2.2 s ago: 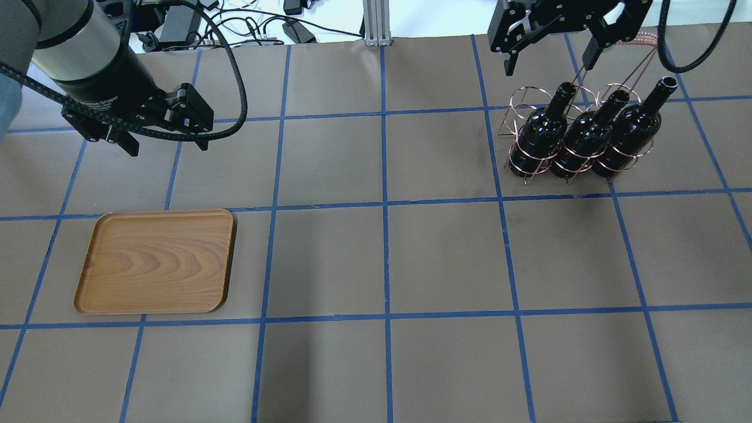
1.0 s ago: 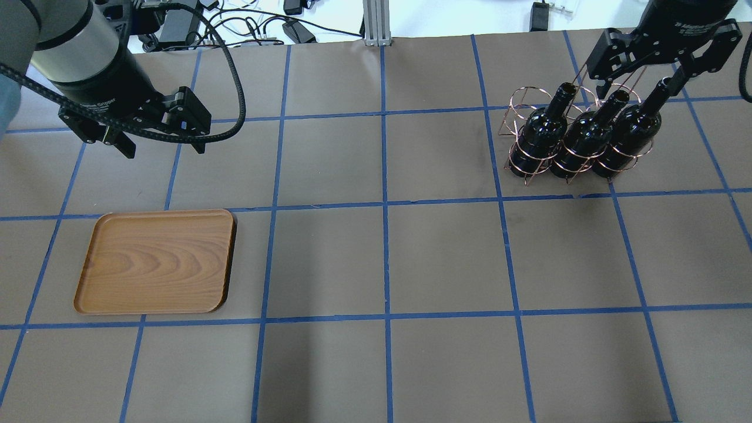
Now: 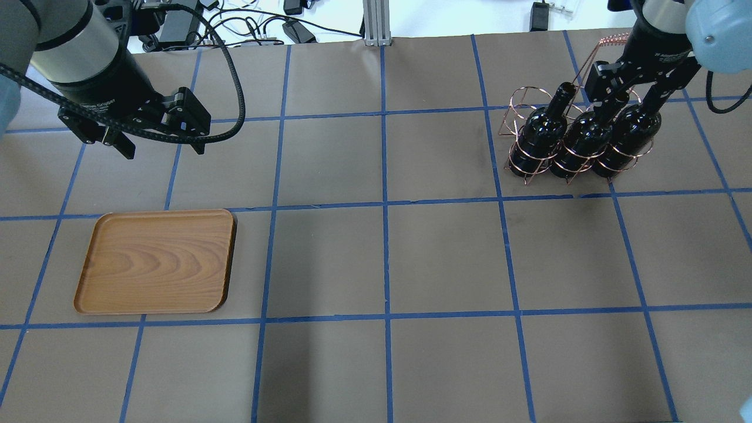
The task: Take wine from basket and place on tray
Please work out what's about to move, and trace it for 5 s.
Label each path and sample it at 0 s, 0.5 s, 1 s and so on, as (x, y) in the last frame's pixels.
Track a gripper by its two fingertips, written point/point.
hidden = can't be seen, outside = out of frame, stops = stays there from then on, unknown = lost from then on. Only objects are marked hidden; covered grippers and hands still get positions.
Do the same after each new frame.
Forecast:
dark wine bottle: (589, 136) (589, 136) (589, 136) (589, 133) (588, 126) (583, 119) (537, 140) (448, 192) (358, 244) (352, 265) (351, 267)
robot's left gripper: (135, 153)/(199, 149) (135, 154)/(199, 149) (135, 153)/(200, 149) (135, 153)/(199, 149) (135, 154)/(199, 149) (135, 154)/(199, 149) (135, 153)/(199, 149) (133, 152)/(197, 148) (102, 153)/(166, 143) (96, 154)/(160, 143) (96, 162)/(161, 151)
robot's right gripper: (600, 112)/(646, 105) (595, 111)/(639, 103) (595, 112)/(631, 105) (603, 112)/(621, 109) (613, 74)/(633, 71) (644, 37)/(669, 34) (520, 97)/(546, 99) (376, 172)/(397, 177) (348, 212)/(367, 218) (338, 236)/(356, 242) (336, 237)/(355, 244)

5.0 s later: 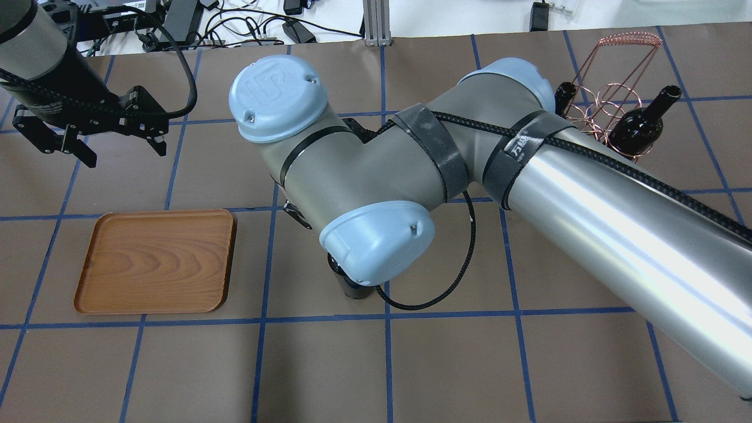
dark wine bottle: (351, 267) (351, 267) (351, 267) (351, 267) (351, 267) (351, 267) (351, 267) (352, 267) (354, 267) (342, 256) (270, 210)
robot's left gripper: (96, 161)/(161, 151) (99, 167)/(163, 156) (106, 167)/(170, 157) (176, 172)/(238, 167) (244, 189)/(306, 190) (296, 212)/(353, 215) (315, 237)/(366, 242) (323, 246)/(366, 252) (335, 251)/(359, 254) (331, 245)/(351, 247) (255, 187)/(276, 188)
robot's right gripper: (336, 237)/(355, 244) (319, 204)/(371, 217) (440, 126)/(506, 131) (561, 113)/(639, 111) (539, 93)/(612, 94) (516, 93)/(584, 88) (511, 102)/(577, 93) (502, 117)/(568, 108) stops

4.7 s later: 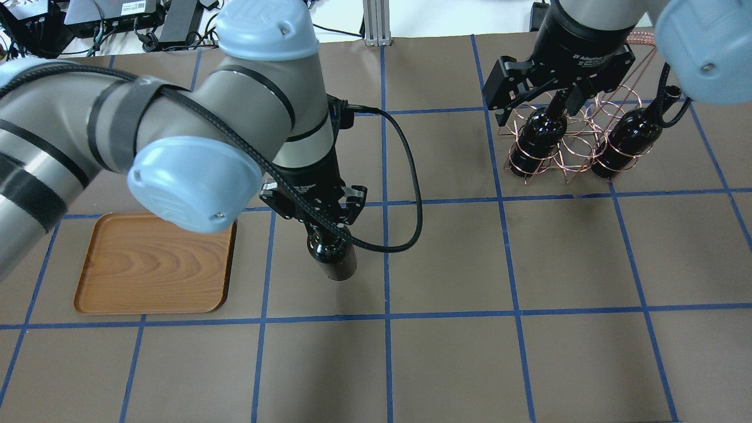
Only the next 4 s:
dark wine bottle: (330, 247) (233, 187) (135, 180) (124, 214) (123, 224) (124, 229) stops
robot's left gripper: (312, 229)/(332, 231) (208, 164)/(229, 164) (89, 156)/(109, 156) (75, 190)/(94, 191) (77, 201)/(95, 201) (73, 205)/(96, 205) (50, 191)/(103, 187) (75, 153)/(135, 146) (137, 135)/(198, 132)
robot's right gripper: (502, 120)/(567, 111) (504, 119)/(569, 110) (507, 126)/(571, 118) (507, 129)/(571, 121) (507, 129)/(571, 122) (507, 129)/(571, 122) (507, 129)/(571, 122) (507, 129)/(571, 122) (515, 127)/(579, 120)

